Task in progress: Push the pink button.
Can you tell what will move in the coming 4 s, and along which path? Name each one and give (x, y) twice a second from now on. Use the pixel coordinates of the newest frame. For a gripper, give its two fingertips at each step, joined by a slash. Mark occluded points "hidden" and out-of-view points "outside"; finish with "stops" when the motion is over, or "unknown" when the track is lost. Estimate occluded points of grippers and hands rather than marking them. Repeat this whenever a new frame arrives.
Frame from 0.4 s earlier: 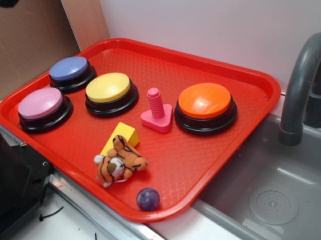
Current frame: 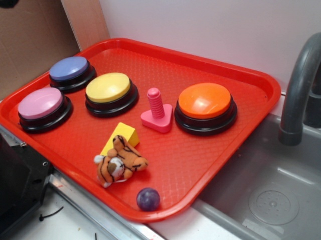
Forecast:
robot's right gripper: outside/(12, 6) (31, 53)/(55, 65) (25, 81)/(45, 92) (40, 89)/(60, 103) (34, 83)/(55, 98) (30, 65)/(53, 79) (29, 59)/(52, 73) (30, 52)/(53, 66) (31, 45)/(54, 59)

